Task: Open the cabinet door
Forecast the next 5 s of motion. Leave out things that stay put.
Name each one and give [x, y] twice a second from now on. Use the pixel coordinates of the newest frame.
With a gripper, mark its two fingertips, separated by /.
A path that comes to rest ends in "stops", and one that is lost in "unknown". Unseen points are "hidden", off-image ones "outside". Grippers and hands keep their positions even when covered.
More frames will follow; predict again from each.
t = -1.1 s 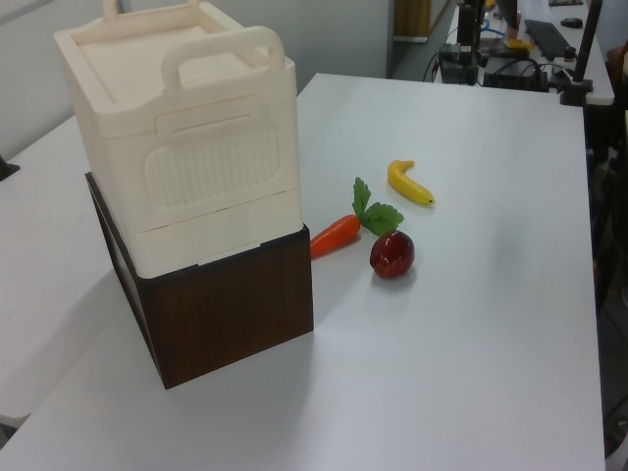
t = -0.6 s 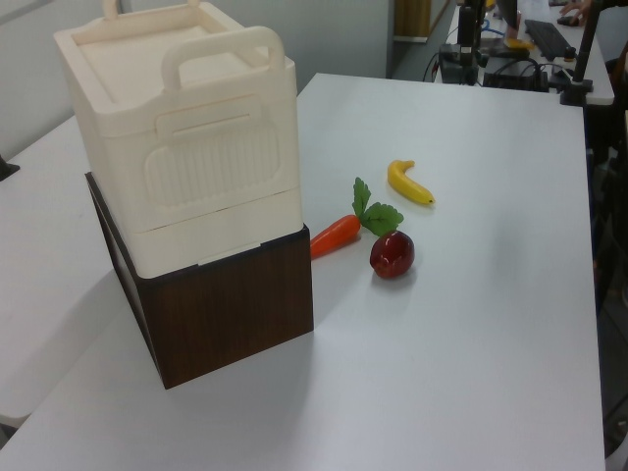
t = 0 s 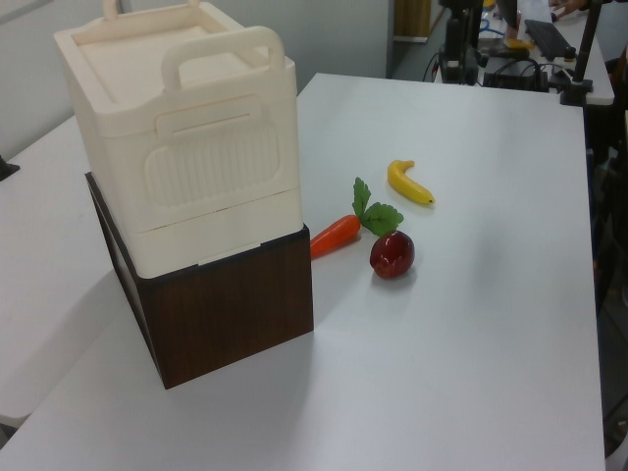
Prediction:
gripper: [459, 67]/[452, 82] [402, 67]/[404, 80] [347, 78]/[356, 97] [299, 95]/[311, 121] [294, 118]/[303, 138] [293, 131]/[298, 141] [294, 137]/[296, 142] [294, 137]/[296, 142] [310, 133]/[312, 137] [331, 128]/[343, 145] [365, 90]/[385, 112]

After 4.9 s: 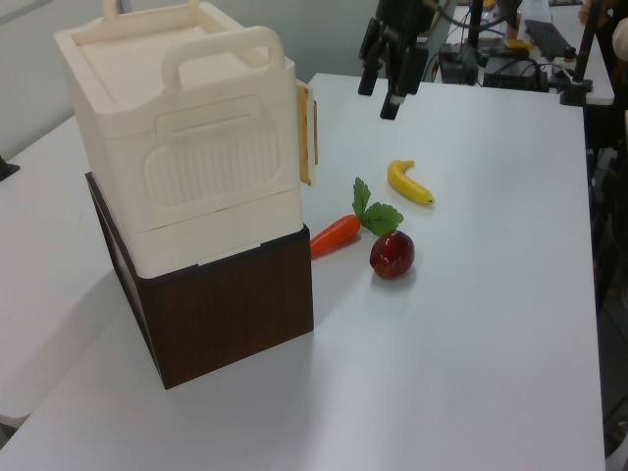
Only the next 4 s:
cream cabinet door: [264, 109] [266, 109] [268, 108] [271, 107] [289, 96] [296, 85] [294, 77] [291, 73] [290, 73]
gripper: [365, 97]/[385, 119] [332, 69]/[349, 94] [296, 81]/[311, 108] [302, 89]/[318, 116] [339, 82]/[353, 106] [355, 68]/[361, 89] [372, 64]/[376, 87] [384, 73]/[379, 93] [409, 89]/[399, 108]

